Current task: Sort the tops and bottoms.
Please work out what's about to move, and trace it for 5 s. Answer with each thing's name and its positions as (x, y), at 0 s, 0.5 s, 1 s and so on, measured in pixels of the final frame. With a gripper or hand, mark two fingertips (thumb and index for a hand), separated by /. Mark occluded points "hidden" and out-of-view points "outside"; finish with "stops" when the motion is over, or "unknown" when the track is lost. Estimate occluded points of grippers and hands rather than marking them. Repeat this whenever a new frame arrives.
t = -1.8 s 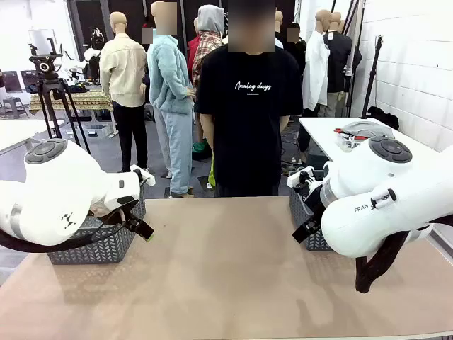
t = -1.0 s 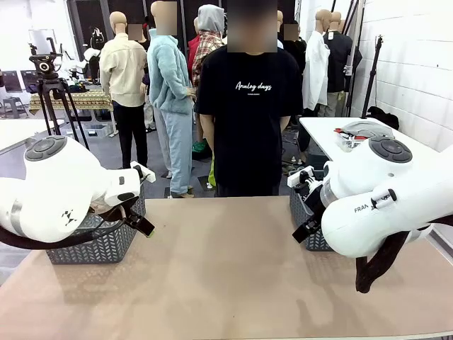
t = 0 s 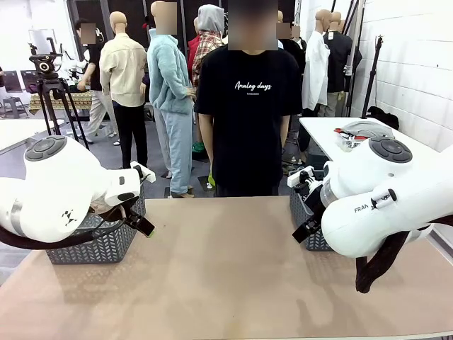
white plastic basket: (363, 142) (363, 142) (363, 142) (363, 141) (361, 138) (359, 134) (344, 119) (280, 130) (209, 152) (208, 175) (205, 192)
pale yellow garment: (361, 148) (361, 148) (361, 148) (361, 147) (359, 144) (357, 141) (343, 126) (282, 137) (202, 156) (207, 177) (211, 196)
white garment: hidden hidden hidden hidden hidden hidden hidden (282, 132) (207, 151) (211, 184) (215, 213)
black and white patterned garment: (355, 140) (355, 140) (355, 140) (355, 140) (355, 137) (355, 134) (330, 115) hidden hidden hidden (196, 228)
red garment: (357, 134) (357, 134) (357, 134) (357, 133) (356, 131) (356, 128) (345, 114) (280, 121) (216, 144) (214, 195) (214, 236)
gray garment: (367, 130) (367, 130) (367, 130) (366, 130) (364, 127) (361, 124) (345, 106) (273, 113) (222, 135) (215, 190) (210, 235)
hand on the left: (217, 176)/(215, 181) (215, 181)/(212, 186) (214, 186)/(210, 190) (221, 191)/(216, 194) (235, 190)/(229, 194) (249, 189)/(242, 194) (303, 125)/(306, 130) (248, 120)/(255, 139) (189, 112)/(180, 125) (205, 128)/(194, 138) (220, 139)/(207, 145)
hand on the right: outside outside (292, 165)/(294, 170) (327, 126)/(325, 134) (330, 123)/(328, 132) (332, 120)/(331, 130) (316, 102)/(314, 110) (298, 106)/(301, 115) (229, 128)/(236, 138) (235, 156)/(238, 168) (237, 176)/(236, 190)
robot's left gripper: (150, 234)/(128, 221) (150, 234)/(128, 221) (150, 234)/(128, 221) (150, 234)/(128, 221) (150, 234)/(128, 221) (150, 234)/(128, 221) (150, 234)/(128, 221) (150, 234)/(128, 221) (150, 234)/(128, 221) (154, 219)/(132, 204) (131, 181)/(106, 166)
robot's right gripper: (318, 225)/(296, 240) (318, 225)/(296, 240) (318, 225)/(296, 240) (318, 225)/(296, 240) (318, 225)/(296, 240) (318, 225)/(296, 240) (318, 225)/(296, 240) (318, 225)/(296, 240) (318, 225)/(296, 240) (317, 211)/(295, 228) (358, 161)/(329, 177)

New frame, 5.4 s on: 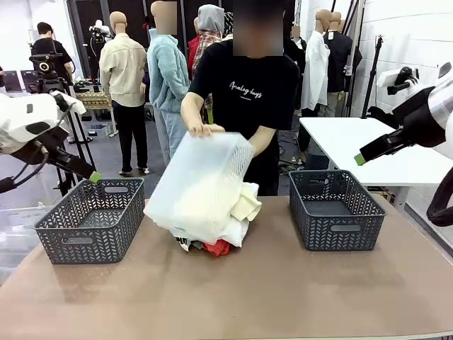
white plastic basket: (200, 186) (208, 106) (277, 103) (346, 129) (358, 135) stops
hand on the left: (224, 130)/(209, 135) (187, 75)/(184, 85) (234, 86)/(240, 98) (276, 141)/(283, 151) (234, 178)/(231, 185) (218, 178)/(215, 184) (223, 175)/(221, 181) outside outside outside outside
hand on the right: (229, 166)/(224, 180) (239, 154)/(231, 171) (294, 114)/(276, 135) (326, 121)/(323, 132) (309, 152)/(309, 162) outside outside outside outside outside outside
robot's left gripper: (97, 179)/(72, 168) (93, 175)/(67, 164) (94, 176)/(69, 165) (94, 176)/(68, 165) (94, 176)/(68, 165) (94, 176)/(68, 165) (94, 176)/(68, 165) (94, 176)/(68, 165) (94, 176)/(68, 165) (117, 176)/(93, 166) (169, 184)/(149, 172)
robot's right gripper: (388, 151)/(357, 161) (379, 163)/(351, 172) stops

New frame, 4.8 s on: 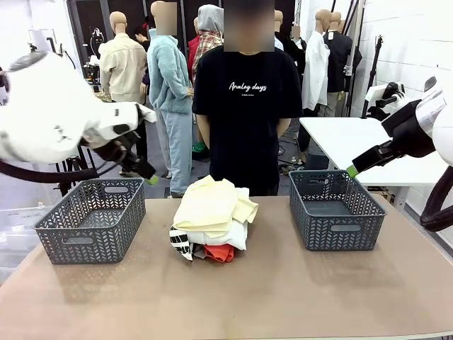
pale yellow garment: (212, 207) (212, 207) (212, 207) (212, 207) (212, 207) (212, 207) (212, 207) (213, 209) (213, 209) (210, 194) (204, 171)
robot's left gripper: (155, 182)/(133, 170) (168, 185)/(147, 174) (185, 184)/(165, 172) (215, 194)/(197, 184) (217, 194)/(199, 184) (219, 201)/(202, 190) (218, 205)/(203, 196) (212, 206)/(205, 202) (209, 203)/(208, 202) (209, 202)/(208, 202) (208, 162)/(207, 161)

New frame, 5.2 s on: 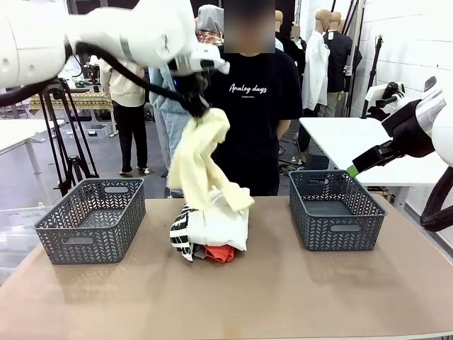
pale yellow garment: (202, 161) (193, 152) (192, 151) (192, 151) (192, 151) (192, 151) (192, 151) (192, 151) (192, 151) (189, 140) (175, 126)
hand on the left: outside outside outside outside outside outside (106, 140)/(107, 157) (110, 143)/(111, 160) (111, 147)/(114, 165) stops
robot's left gripper: (200, 125)/(199, 125) (199, 109)/(198, 109) (198, 111)/(197, 110) (198, 111)/(197, 110) (198, 111)/(197, 110) (198, 111)/(197, 110) (198, 111)/(197, 110) (198, 111)/(197, 110) (198, 111)/(197, 110) (198, 111)/(197, 110) (183, 79)/(181, 79)

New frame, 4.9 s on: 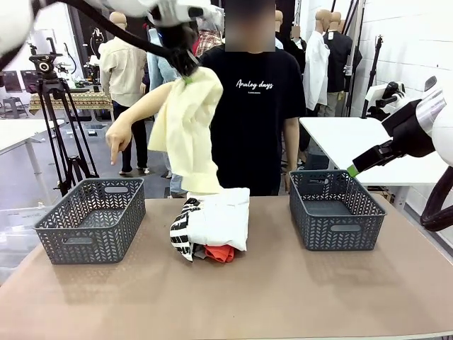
pale yellow garment: (187, 130) (133, 132) (88, 165) (92, 166) (81, 193) (78, 207) (81, 214) (83, 220) stops
hand on the left: (108, 146)/(113, 164) (110, 146)/(113, 163) (113, 144)/(113, 160) (153, 141)/(164, 149) (191, 176)/(191, 182) (206, 191)/(202, 195) stops
robot's left gripper: (191, 89)/(190, 88) (108, 85)/(106, 84) (89, 115)/(87, 114) (94, 117)/(92, 116) (76, 158)/(74, 158) (97, 171)/(95, 171) (99, 204)/(97, 204) (97, 219)/(95, 219) (99, 215)/(90, 215) (106, 206)/(83, 207) (109, 205)/(80, 206)

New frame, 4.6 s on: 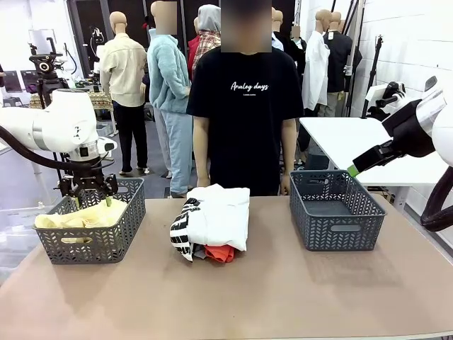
robot's left gripper: (107, 206)/(82, 206) (109, 205)/(80, 206) (109, 205)/(80, 206) (127, 171)/(99, 169) (111, 163)/(88, 164) (110, 163)/(93, 157) (112, 161)/(93, 152) stops
robot's right gripper: (380, 163)/(351, 172) (380, 163)/(351, 172) (380, 163)/(351, 172) (380, 163)/(351, 172) (380, 163)/(351, 172) (380, 163)/(351, 172) (380, 163)/(351, 172) (381, 158)/(352, 168) (325, 141)/(300, 151) (256, 144)/(236, 149) (250, 146)/(231, 150)

